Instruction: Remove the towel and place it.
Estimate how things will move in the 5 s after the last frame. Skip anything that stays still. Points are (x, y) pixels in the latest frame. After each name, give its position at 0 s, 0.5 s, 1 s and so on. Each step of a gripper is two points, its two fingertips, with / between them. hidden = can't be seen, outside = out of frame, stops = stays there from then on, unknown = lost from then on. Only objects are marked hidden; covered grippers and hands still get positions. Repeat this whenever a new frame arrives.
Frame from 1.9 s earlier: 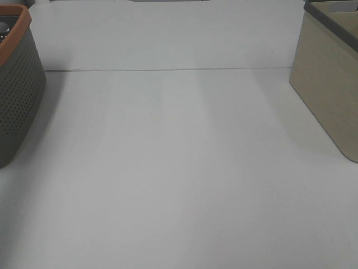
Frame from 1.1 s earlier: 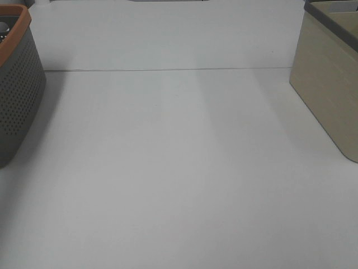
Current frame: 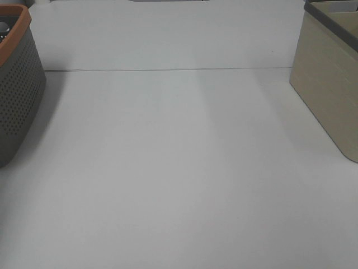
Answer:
dark grey towel: hidden hidden hidden hidden hidden hidden hidden hidden (142, 62) (140, 65) (136, 70)

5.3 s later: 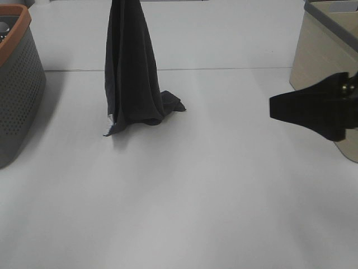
dark grey towel: (133, 74) (133, 75) (132, 76) (132, 76) (130, 79) (127, 81) stops
right gripper: (270, 109)/(271, 105) (191, 129)/(201, 112) (119, 137)/(137, 115) (84, 123)/(105, 108) (91, 115)/(112, 102) (85, 113)/(108, 102) (75, 119)/(99, 107) (64, 124)/(90, 112) (60, 132)/(85, 118) (62, 130)/(88, 115) (69, 128)/(96, 114)

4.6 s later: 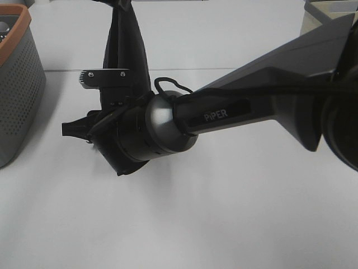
dark grey towel: (128, 83) (128, 83) (128, 83) (128, 83) (129, 81) (131, 77) (135, 76) (149, 69) (133, 73) (145, 89) (177, 66)
right gripper: (63, 129)/(88, 114) (70, 127)/(98, 114) (73, 126)/(102, 117) (73, 128)/(103, 119) (75, 131)/(100, 121) (79, 131)/(91, 125) (102, 137)/(107, 132) (165, 88)/(162, 79) (153, 122)/(150, 113) (195, 145)/(189, 135) (257, 67)/(253, 60)

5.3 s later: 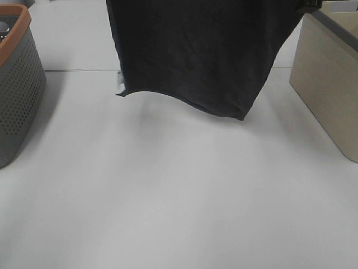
dark grey towel: (200, 49) (189, 45) (180, 38) (180, 40) (184, 69) (181, 97) (176, 110) (176, 119) stops
left gripper: outside outside outside outside (126, 52)/(125, 57) (122, 105)/(121, 110) (113, 128)/(112, 133) (111, 133)/(96, 148) (113, 124)/(81, 151) (115, 70)/(83, 100) outside
right gripper: (300, 10)/(298, 6) (285, 1)/(282, 0) outside outside (249, 67)/(245, 62) (246, 119)/(243, 114) (249, 139)/(247, 134) (260, 153)/(254, 140) (273, 150)/(260, 126) (279, 127)/(267, 101) (276, 104)/(266, 75)

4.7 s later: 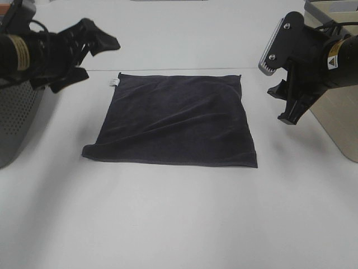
right gripper: (280, 119)/(268, 92) (274, 96)/(265, 67) (263, 69)/(263, 44) outside outside (355, 13)/(351, 4) outside outside outside outside outside

